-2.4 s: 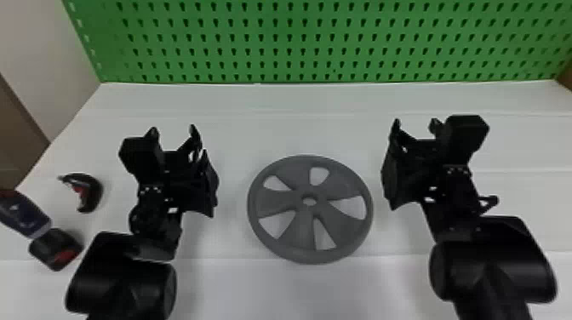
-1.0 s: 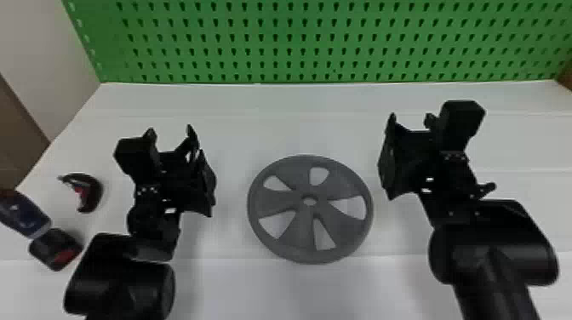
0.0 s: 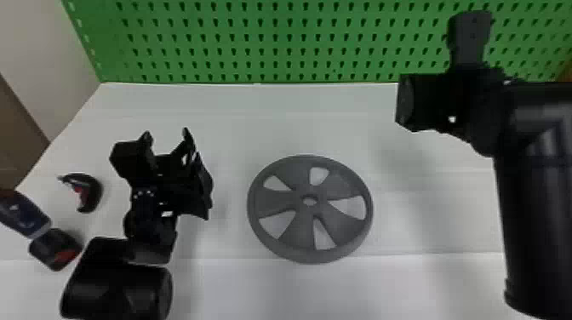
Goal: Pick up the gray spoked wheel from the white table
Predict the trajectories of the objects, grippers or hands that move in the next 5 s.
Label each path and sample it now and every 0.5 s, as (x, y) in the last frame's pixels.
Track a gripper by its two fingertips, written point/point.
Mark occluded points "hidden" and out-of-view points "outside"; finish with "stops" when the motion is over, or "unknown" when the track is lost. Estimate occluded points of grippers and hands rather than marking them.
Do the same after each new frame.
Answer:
robot's right gripper: (406, 92)/(438, 91) (403, 119)/(433, 118) (399, 146)/(427, 147) (402, 167)/(429, 166) (400, 183)/(427, 183) (400, 186)/(427, 186) (385, 192)/(411, 189) (366, 195)/(390, 189) (357, 200)/(380, 193) (357, 200)/(381, 193) (363, 202)/(387, 197)

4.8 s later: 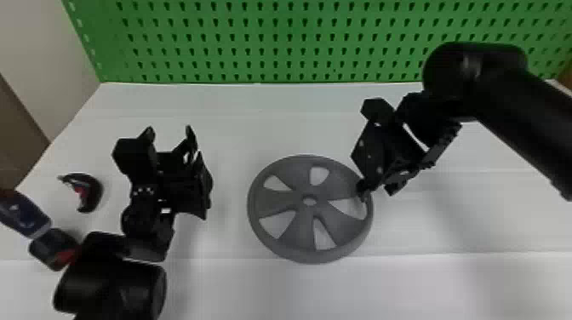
robot's right gripper: (361, 201)/(385, 195) (366, 192)/(391, 190) (363, 182)/(389, 183) (363, 182)/(390, 185) (356, 186)/(382, 187) (358, 185)/(385, 185) (355, 190)/(381, 190) (351, 201)/(377, 200) (345, 206)/(370, 207) (349, 206)/(375, 206) (356, 206)/(382, 203)

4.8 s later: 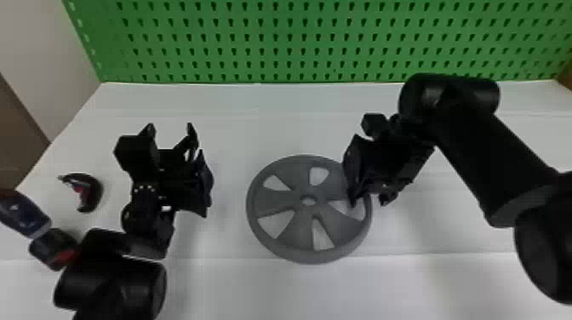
gray spoked wheel: (308, 208) (308, 208) (309, 209) (309, 212) (309, 214) (312, 197) (318, 166) (320, 142) (320, 115) (321, 91) (329, 90)
robot's right gripper: (353, 206)/(379, 204) (356, 206)/(382, 203) (361, 209)/(374, 208) (366, 209)/(370, 208) (364, 208)/(367, 208) (366, 197)/(370, 197) (375, 158)/(379, 158) (378, 148)/(382, 148) (373, 122)/(377, 123) (373, 98)/(377, 98) (387, 97)/(391, 98)

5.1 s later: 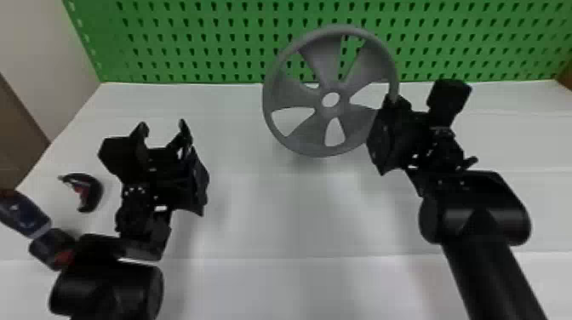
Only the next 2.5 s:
gray spoked wheel: (331, 91) (336, 108) (344, 111) (347, 111) (344, 110) (335, 108)
robot's left gripper: (152, 125)/(187, 123) (167, 130)/(199, 130) stops
robot's right gripper: (388, 97)/(392, 97) (397, 110)/(401, 110) (407, 118)/(411, 118) (408, 114)/(412, 114) (405, 113)/(409, 113) (395, 112)/(400, 112)

